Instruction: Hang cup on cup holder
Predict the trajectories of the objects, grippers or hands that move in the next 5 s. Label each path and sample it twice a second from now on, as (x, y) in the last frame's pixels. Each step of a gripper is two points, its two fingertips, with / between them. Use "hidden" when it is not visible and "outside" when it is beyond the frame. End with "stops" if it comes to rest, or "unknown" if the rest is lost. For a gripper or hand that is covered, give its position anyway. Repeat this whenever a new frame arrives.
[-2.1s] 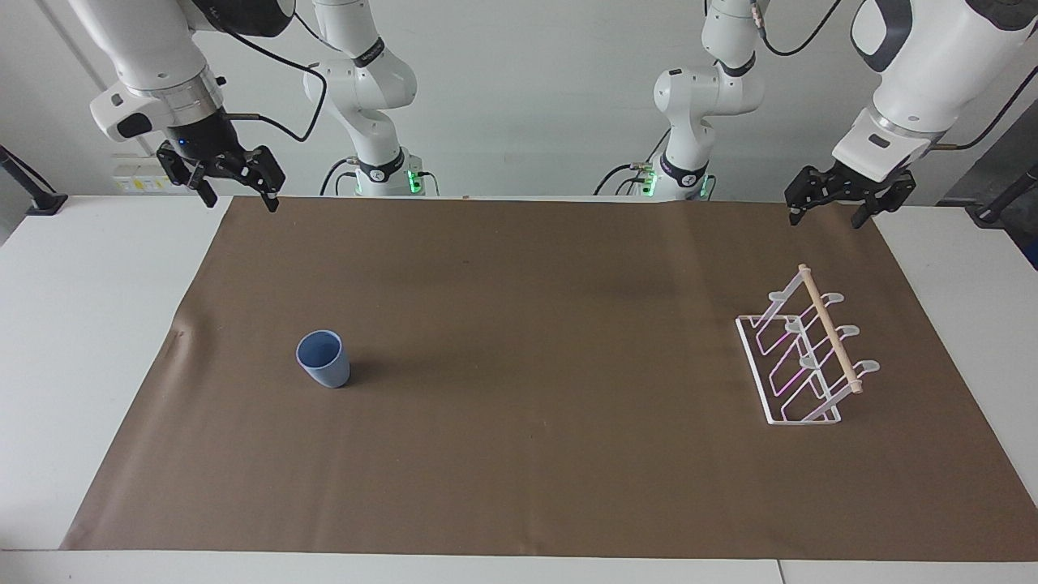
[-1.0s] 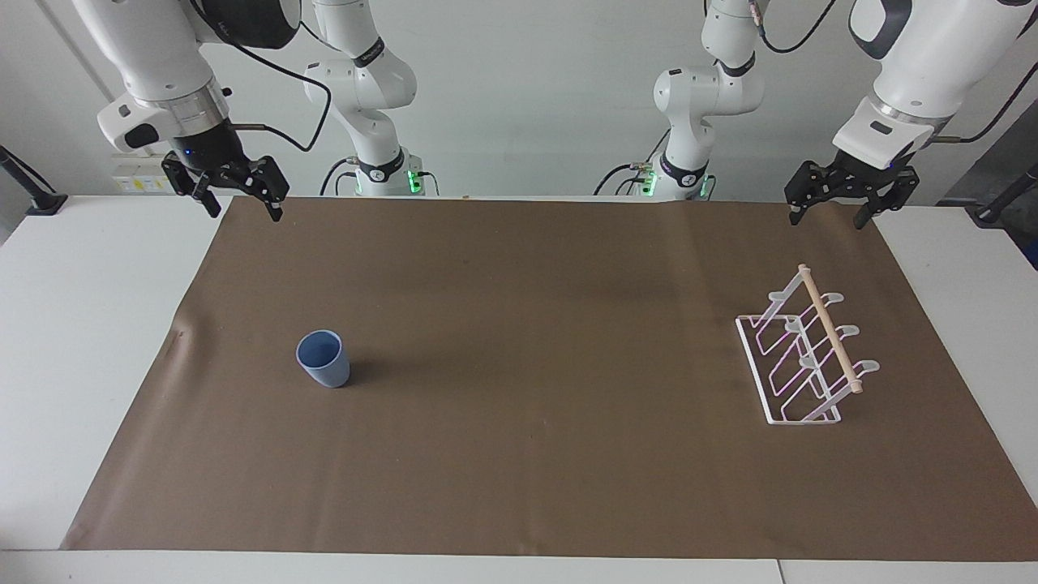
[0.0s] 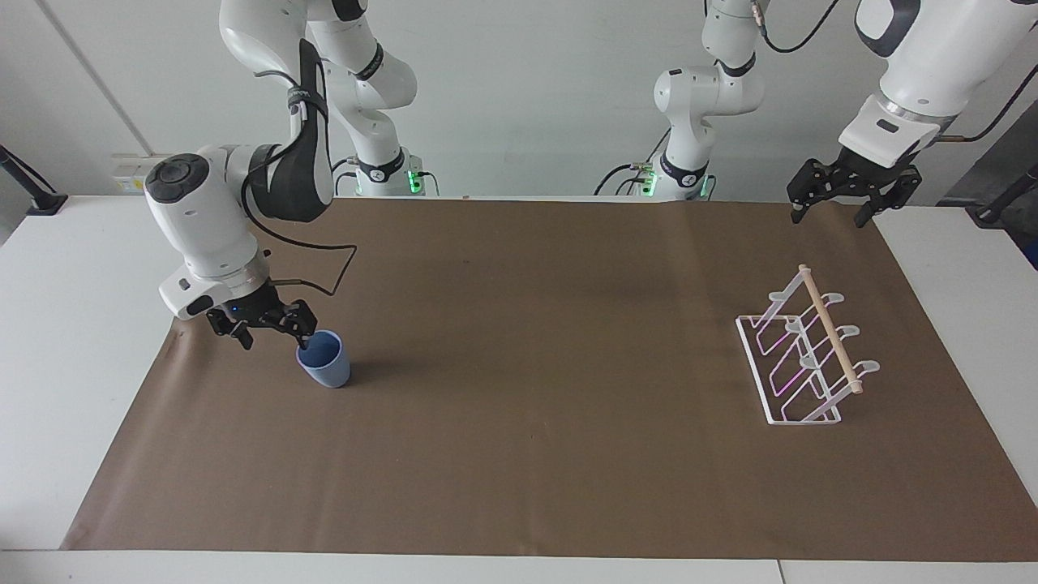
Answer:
blue plastic cup: (324, 359) (324, 359) (324, 359) (326, 363) (318, 366) (340, 352) (384, 328) (439, 283) (467, 246) (505, 230) (526, 223)
robot's left gripper: (799, 219)/(859, 222) (796, 221)/(855, 225) (794, 224)/(853, 228) (793, 227)/(852, 231) (793, 226)/(851, 230) (800, 225)/(858, 227) (785, 223)/(841, 227) (756, 236)/(797, 232) (703, 248)/(720, 223) (649, 255)/(643, 217) (611, 247)/(593, 203)
robot's right gripper: (251, 345)/(304, 345) (262, 357)/(314, 351) (277, 365)/(310, 361) (299, 365)/(305, 364) (294, 366)/(297, 366) (311, 349)/(313, 349) (354, 330)/(356, 329) (411, 292)/(412, 291) (444, 259)/(444, 257) (486, 242)/(486, 241) (504, 233)/(503, 232)

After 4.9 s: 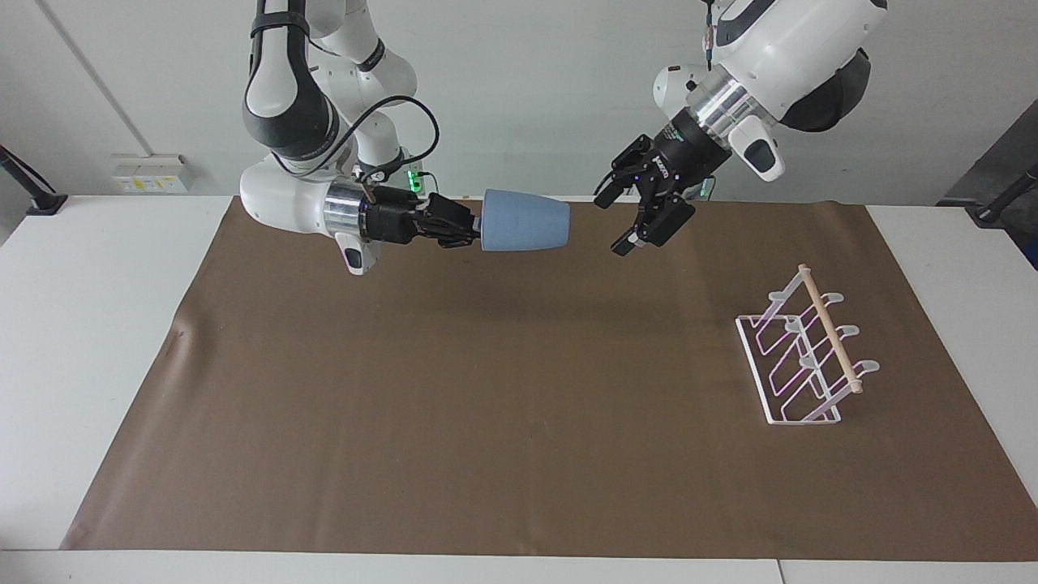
blue plastic cup: (524, 222) (534, 225) (532, 227) (532, 227) (530, 227) (529, 227) (528, 229) (531, 230) (544, 236) (584, 260) (673, 287)
robot's left gripper: (617, 249)/(600, 206) (583, 239)/(564, 194) (563, 252)/(546, 206) (559, 264)/(543, 218) (556, 260)/(542, 219) (553, 256)/(542, 221) (554, 255)/(543, 220) (556, 251)/(545, 218) (575, 256)/(564, 226) (614, 278)/(608, 251) (704, 302)/(701, 276)
robot's right gripper: (503, 232)/(503, 231) (511, 236)/(511, 235) (510, 236)/(510, 235) (509, 237)/(509, 236) (508, 238)/(508, 237) (506, 238)/(506, 237) (506, 238)/(506, 236) (506, 242)/(505, 231) (490, 253)/(490, 233) (424, 279)/(441, 260) (340, 303)/(383, 292)

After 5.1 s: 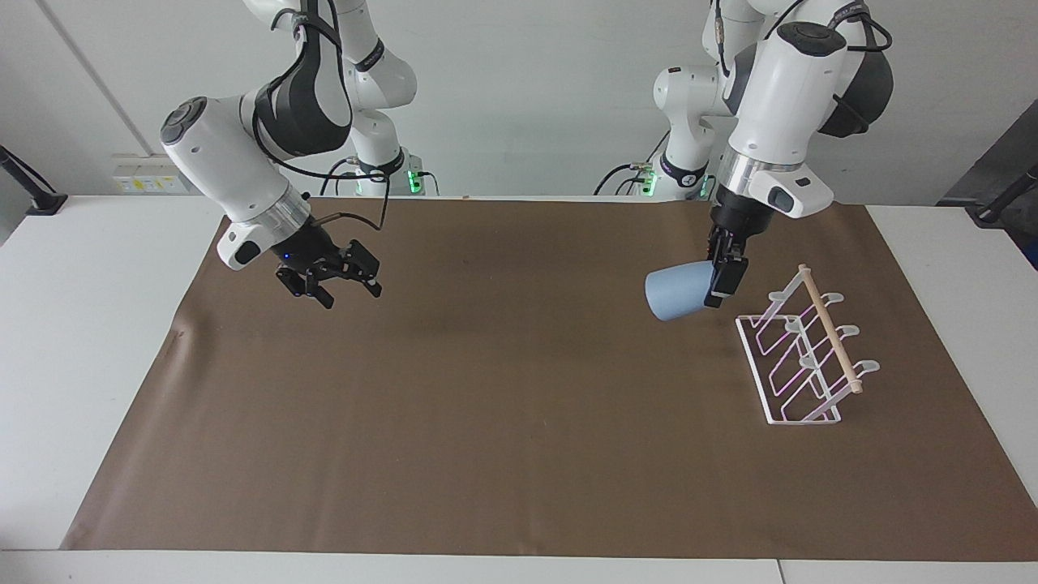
blue plastic cup: (683, 290) (787, 310) (817, 328) (829, 344) (823, 354) (817, 359) (810, 361) (807, 362) (802, 365) (789, 374) (786, 376)
robot's left gripper: (714, 305)/(711, 278) (825, 322)/(817, 294) (849, 338)/(847, 310) (858, 355)/(858, 325) (853, 364)/(854, 335) (844, 369)/(848, 340) (833, 372)/(840, 345) (829, 373)/(838, 346) (829, 373)/(838, 346) (827, 374)/(838, 341) (826, 373)/(840, 338)
robot's right gripper: (333, 304)/(377, 293) (277, 285)/(331, 278) (237, 219)/(291, 219) (223, 198)/(277, 200) (218, 196)/(274, 200) (221, 195)/(278, 199) (224, 197)/(280, 201) (238, 209)/(293, 213) stops

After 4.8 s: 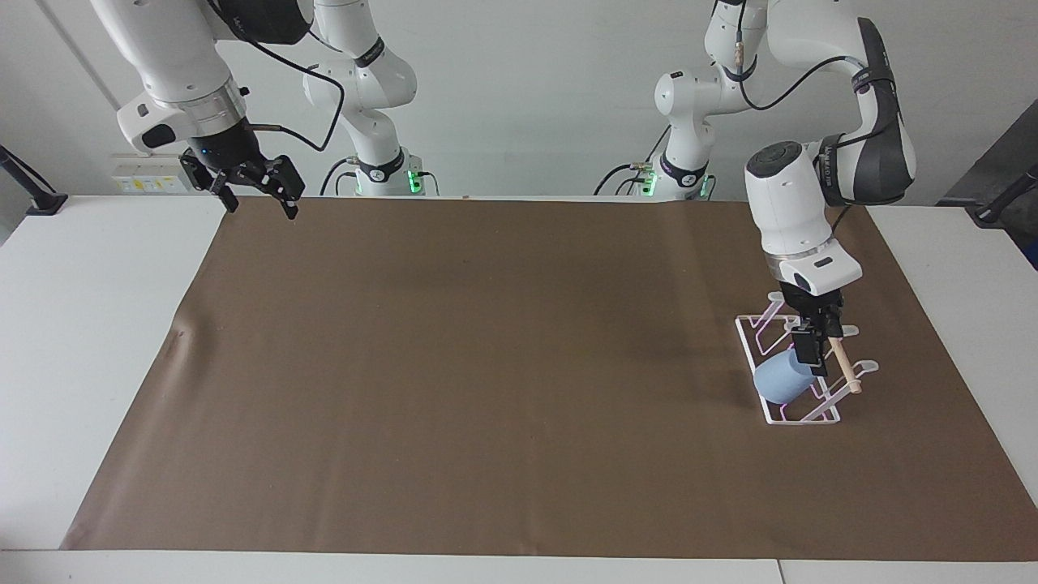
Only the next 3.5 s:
robot's left gripper: (826, 374)/(840, 338) (825, 369)/(838, 332) (823, 351)/(837, 315) (811, 322)/(844, 293) (812, 286)/(861, 274) (818, 230)/(873, 229) (810, 211)/(866, 212) (811, 207)/(868, 208)

